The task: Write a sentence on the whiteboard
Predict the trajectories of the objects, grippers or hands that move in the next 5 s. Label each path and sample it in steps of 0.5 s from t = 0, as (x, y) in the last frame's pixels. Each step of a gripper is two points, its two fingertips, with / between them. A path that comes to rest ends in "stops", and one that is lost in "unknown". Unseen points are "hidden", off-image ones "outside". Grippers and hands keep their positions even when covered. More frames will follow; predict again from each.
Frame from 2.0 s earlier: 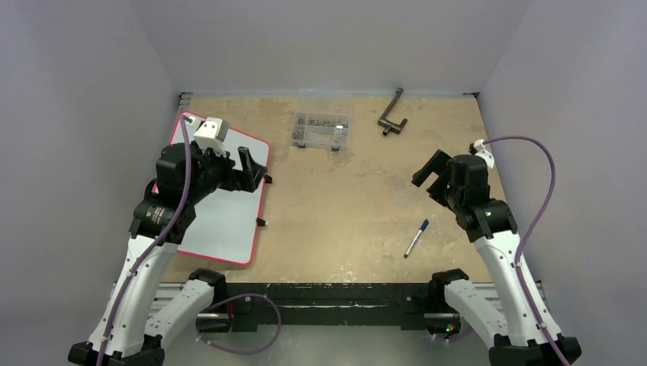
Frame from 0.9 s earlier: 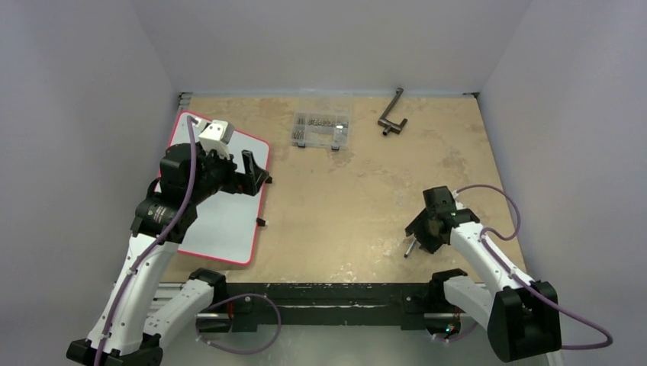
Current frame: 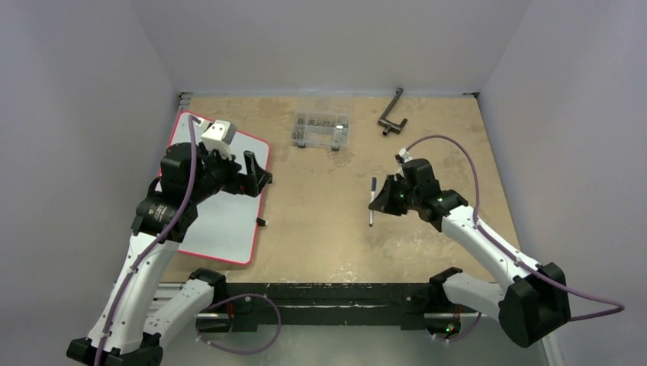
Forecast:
white marker: (372, 201) (333, 186) (315, 192) (312, 192) (312, 190) (312, 190) (312, 189) (310, 171) (305, 150) (302, 144) (303, 144)
blue marker cap: (374, 184) (327, 168) (304, 176) (301, 178) (300, 178) (299, 179) (298, 178) (294, 163) (285, 146) stops
robot's left gripper: (242, 165)/(270, 173) (278, 167)/(293, 171) (293, 173)/(303, 173) (297, 173)/(303, 174) (299, 174)/(302, 174) (301, 177)/(302, 177) (301, 174)/(302, 174) (298, 159)/(299, 159) (286, 139)/(287, 139) stops
robot's right gripper: (371, 206)/(372, 206) (334, 190)/(335, 190) (314, 198)/(315, 197) (312, 191)/(313, 190) (310, 189)/(311, 188) (309, 191)/(310, 190) (300, 196)/(321, 167) (314, 186)/(337, 165) (320, 172)/(335, 158) (294, 161)/(304, 150) (290, 151)/(294, 143)

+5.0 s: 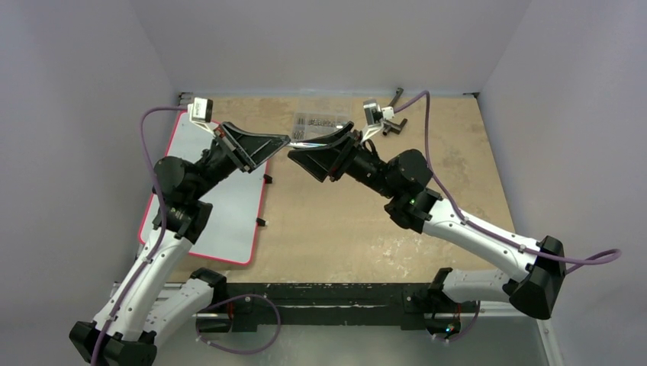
white marker: (303, 145) (304, 145) (304, 145) (304, 146) (304, 146) (306, 148) (309, 149) (312, 149) (315, 151) (327, 153) (351, 148)
blue marker cap: (285, 142) (285, 142) (284, 142) (284, 144) (284, 145) (286, 147) (286, 148) (287, 148) (288, 148) (295, 147) (303, 139)
robot's right gripper: (289, 152)/(293, 144) (288, 151)/(291, 147) (288, 150)/(290, 146) (288, 150)/(290, 146) (289, 149)/(289, 148) (291, 149)/(291, 148) (299, 150)/(300, 148) (300, 150)/(301, 149) (300, 150)/(301, 149) (312, 155)/(313, 154) (343, 145)/(344, 144)

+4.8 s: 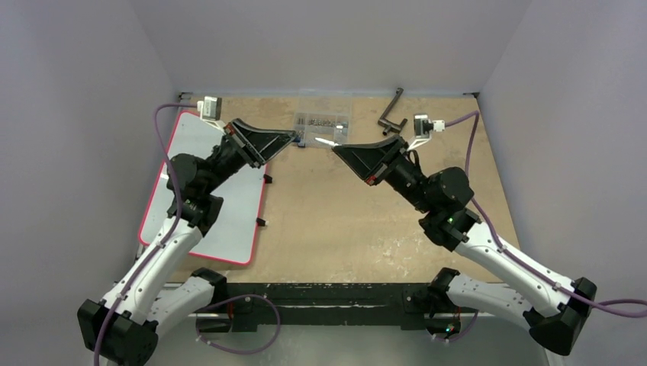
white marker: (342, 147) (371, 152) (382, 163) (389, 167) (389, 168) (386, 169) (384, 171) (376, 174) (375, 176) stops
blue marker cap: (296, 139) (318, 141) (342, 161) (352, 168) (359, 176) (365, 186) (371, 196) stops
red-framed whiteboard: (211, 189) (211, 189) (211, 189) (211, 189) (211, 189) (211, 189) (211, 189) (211, 189) (211, 189) (217, 188) (230, 184)
robot's left gripper: (294, 132)/(294, 132) (314, 131)/(315, 131) (345, 159)/(346, 158) (354, 165)/(355, 165) (346, 169)/(360, 164) (310, 143)/(330, 144) (200, 143)/(225, 131) (151, 165)/(171, 142) (160, 171)/(174, 147) (181, 166)/(193, 146) (217, 161)/(230, 145)
robot's right gripper: (336, 146)/(336, 145) (364, 149)/(365, 148) (376, 159)/(378, 159) (381, 163)/(383, 163) (381, 165)/(383, 165) (383, 166)/(385, 166) (377, 168)/(379, 167) (367, 171)/(369, 171) (366, 173)/(368, 173) (370, 174)/(372, 174) (373, 177)/(375, 176)

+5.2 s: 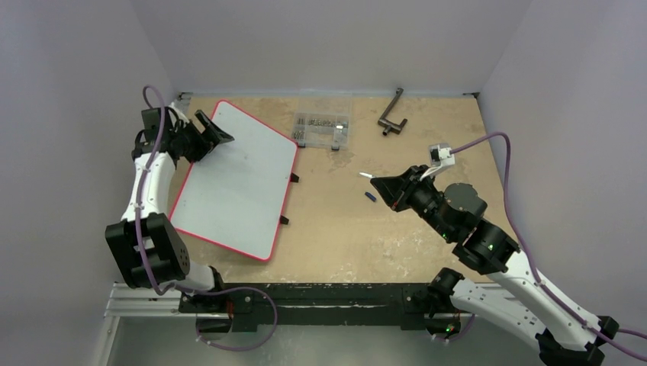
white marker: (381, 180) (381, 180) (390, 182) (391, 183) (391, 183) (389, 183) (384, 181) (372, 181) (362, 184) (358, 183) (355, 184)
red-framed whiteboard: (239, 182) (241, 181) (267, 178) (291, 174) (305, 173) stops
robot's left gripper: (216, 154)/(232, 137) (225, 149)/(240, 135) (265, 145)/(280, 136) (310, 137)/(325, 132) (313, 119)/(333, 115) (292, 122)/(313, 116) (271, 119)/(292, 114) (243, 149)/(264, 143) (255, 153)/(270, 148) (264, 155)/(276, 152) (254, 127)/(271, 124)
robot's right gripper: (374, 178)/(376, 177) (374, 178)/(376, 177) (382, 179)/(384, 179) (385, 181)/(387, 180) (382, 180)/(384, 179) (380, 179)/(382, 179) (376, 177)/(378, 176) (360, 179)/(362, 178) (354, 181)/(356, 180) (348, 182)/(350, 181) (346, 183)/(348, 182)

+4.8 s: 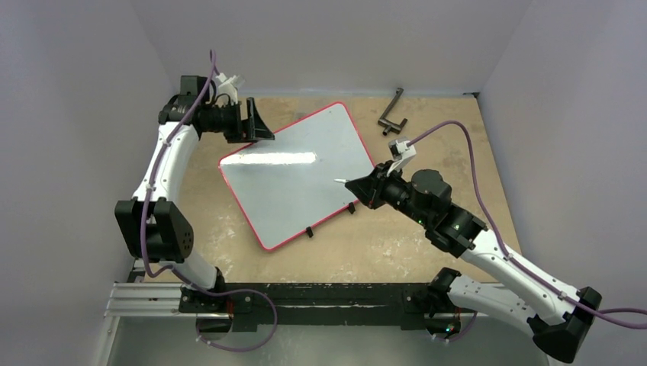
white marker: (357, 184) (352, 185) (351, 188) (352, 188) (352, 188) (347, 188) (345, 190) (344, 193) stops
red-framed whiteboard: (301, 174) (301, 174) (301, 174) (302, 175) (303, 177) (305, 179) (301, 172) (295, 166) (295, 163) (296, 163) (300, 160)
robot's left gripper: (257, 139)/(273, 136) (258, 137)/(272, 132) (267, 145)/(274, 142) (272, 146)/(278, 144) (276, 144)/(276, 144) (278, 149)/(279, 149) (282, 152)/(283, 152) (280, 132)/(280, 132) stops
robot's right gripper: (348, 182)/(350, 181) (344, 184)/(345, 183) (342, 187)/(344, 186) (343, 187)/(345, 186) (343, 188)/(345, 187) (339, 188)/(340, 187) (335, 190)/(337, 189) (335, 192)/(337, 190) stops

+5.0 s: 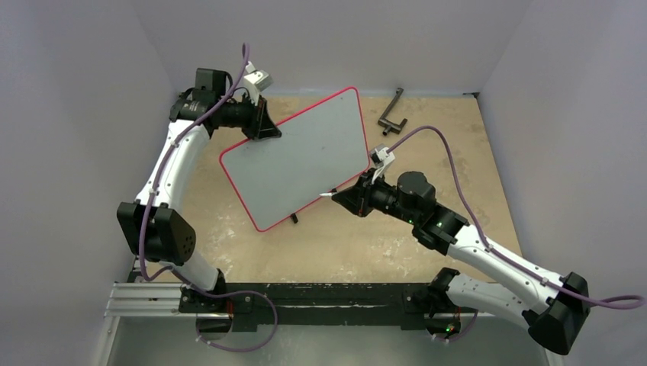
white marker: (343, 195) (342, 194) (334, 193) (300, 177) (273, 169) (261, 168) (261, 171) (264, 176) (272, 183) (274, 181) (266, 170)
robot's right gripper: (334, 195)/(335, 194) (333, 194)/(335, 193) (325, 192)/(327, 191) (291, 177)/(292, 176) (264, 167)/(266, 165) (249, 166)/(251, 164) (250, 163)/(252, 161) (252, 167)/(254, 165) (264, 183)/(266, 181) (265, 178)/(267, 176) (257, 167)/(259, 166)

